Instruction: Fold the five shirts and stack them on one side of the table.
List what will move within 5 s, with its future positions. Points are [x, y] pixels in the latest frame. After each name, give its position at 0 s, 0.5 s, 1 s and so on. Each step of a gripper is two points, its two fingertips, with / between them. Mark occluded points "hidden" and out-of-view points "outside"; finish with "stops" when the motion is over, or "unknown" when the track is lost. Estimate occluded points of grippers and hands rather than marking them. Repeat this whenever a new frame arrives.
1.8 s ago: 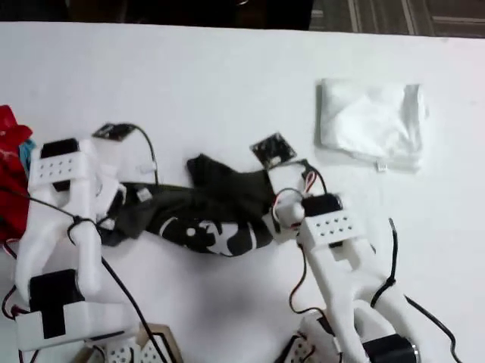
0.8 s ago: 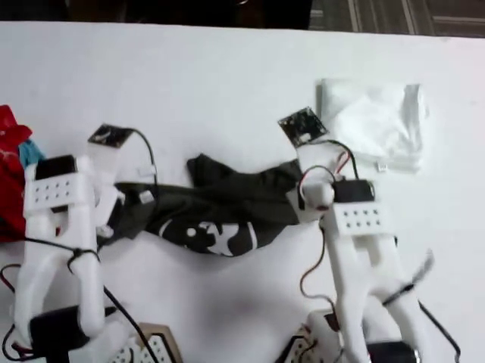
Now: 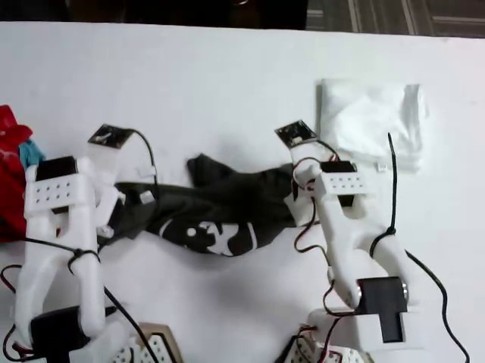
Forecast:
dark green printed T-shirt: [217, 207] [217, 207] [217, 207] [217, 207] [217, 207] [217, 207] [217, 207] [217, 208] [217, 209] [222, 200] [233, 177]
left gripper: [100, 239]/[95, 237] [100, 239]/[95, 237] [100, 239]/[95, 237] [100, 239]/[95, 237] [100, 239]/[95, 237] [100, 239]/[95, 237] [100, 238]/[95, 237] [100, 237]/[95, 236] [100, 237]/[95, 236] [99, 219]/[93, 217] [97, 174]/[90, 171]
right gripper: [299, 217]/[326, 206] [300, 216]/[326, 205] [301, 215]/[325, 204] [302, 216]/[326, 206] [305, 218]/[329, 209] [306, 216]/[330, 207] [305, 212]/[328, 202] [303, 211]/[321, 204] [305, 216]/[313, 213] [317, 192]/[324, 190] [346, 135]/[355, 133]

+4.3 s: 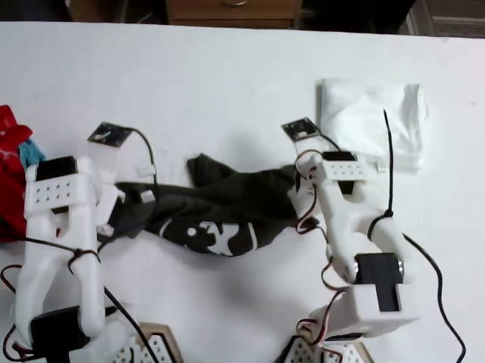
dark green printed T-shirt: [217, 209] [229, 186] [240, 163] [249, 151] [254, 164] [255, 195] [255, 233] [255, 242] [259, 238] [261, 264] [259, 221]
left gripper: [100, 237]/[95, 236] [98, 192]/[92, 190] [95, 146]/[88, 143] [84, 121]/[75, 118] [58, 134]/[46, 132] [35, 154]/[20, 152] [25, 166]/[7, 164] [23, 168]/[5, 166] [25, 171]/[6, 169] [26, 187]/[7, 185] [54, 149]/[40, 147]
right gripper: [305, 216]/[311, 213] [335, 158]/[343, 156] [364, 100]/[374, 98] [396, 60]/[410, 60] [424, 69]/[442, 72] [439, 112]/[460, 115] [456, 156]/[480, 158] [474, 164]/[483, 166] [476, 166]/[483, 169] [476, 203]/[483, 206] [430, 109]/[442, 110]

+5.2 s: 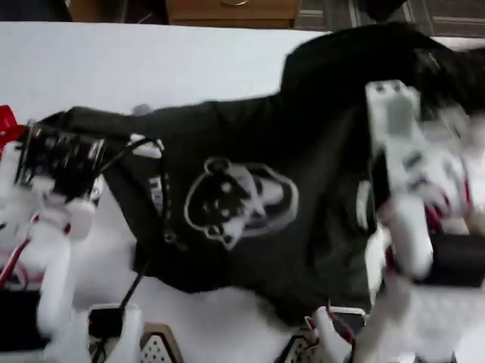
dark green printed T-shirt: [258, 184] [249, 166] [246, 164] [242, 182] [241, 196] [241, 207] [242, 213] stops
left gripper: [73, 119]/[62, 116] [108, 85]/[101, 82] [118, 78]/[111, 75] [127, 122]/[121, 120] [131, 155]/[125, 152] [131, 179]/[126, 177] [131, 217]/[126, 215] [132, 245]/[127, 242] [128, 229]/[113, 221] [139, 202]/[118, 191] [138, 187]/[127, 181]
right gripper: [399, 34]/[414, 33] [364, 14]/[375, 13] [353, 21]/[364, 20] [333, 86]/[341, 84] [328, 138]/[335, 137] [332, 183]/[339, 180] [336, 227]/[343, 223] [333, 261]/[343, 255] [335, 253]/[352, 242] [322, 213]/[343, 201] [309, 191]/[322, 184]

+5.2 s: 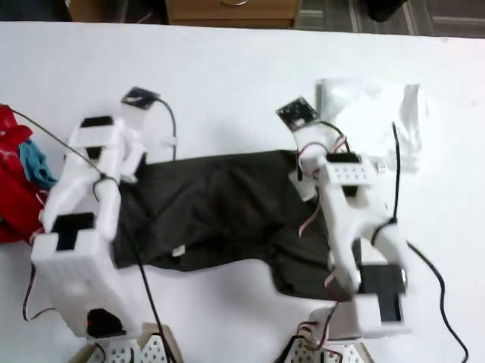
dark green printed T-shirt: [239, 215] [233, 211] stops
left gripper: [133, 181]/[127, 179] [120, 167]/[115, 165] [113, 159]/[104, 156] [113, 172]/[97, 166] [115, 201]/[97, 192] [118, 223]/[104, 216] [126, 230]/[114, 223] [137, 227]/[126, 221] [138, 233]/[129, 228] stops
right gripper: [308, 188]/[314, 185] [293, 168]/[299, 165] [285, 157]/[293, 152] [288, 164]/[303, 157] [294, 187]/[312, 178] [307, 224]/[322, 216] [310, 238]/[322, 230] [295, 233]/[306, 225] [276, 260]/[288, 248] [281, 270]/[295, 254] [278, 280]/[289, 259]

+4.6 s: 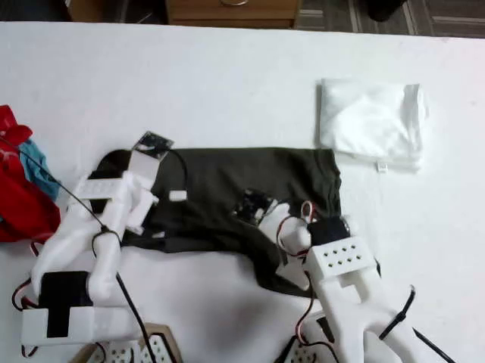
dark green printed T-shirt: [230, 209] [230, 209] [230, 209] [229, 210] [229, 211] [223, 203] [217, 195] stops
right gripper: [283, 271]/[298, 255] [277, 282]/[287, 260] [272, 291]/[278, 266] [271, 287]/[275, 272] [269, 284]/[271, 278] [271, 234]/[273, 228] [272, 190]/[274, 184] [299, 160]/[312, 152] [302, 175]/[316, 163] [296, 205]/[307, 196] [295, 216]/[304, 208]

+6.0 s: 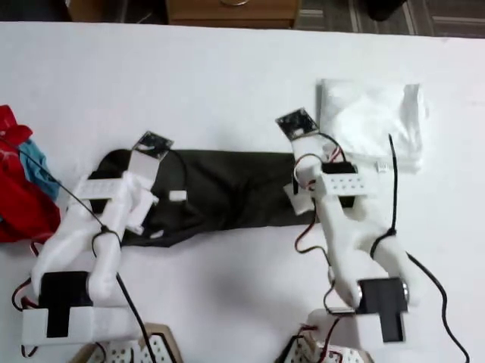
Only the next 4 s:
dark green printed T-shirt: [217, 194] [217, 196] [217, 198] [217, 198] [218, 200] [218, 200] [218, 200] [218, 200] [208, 202]
left gripper: [138, 234]/[129, 228] [112, 224]/[102, 220] [87, 214]/[75, 212] [67, 221]/[53, 221] [77, 212]/[58, 213] [100, 204]/[71, 209] [120, 197]/[87, 206] [116, 199]/[108, 201] [88, 201]/[82, 203]
right gripper: [299, 208]/[306, 204] [276, 207]/[283, 203] [253, 206]/[260, 201] [221, 229]/[228, 224] [220, 225]/[226, 220] [274, 191]/[281, 186] [339, 195]/[347, 191] [336, 224]/[344, 220] [363, 233]/[371, 231]

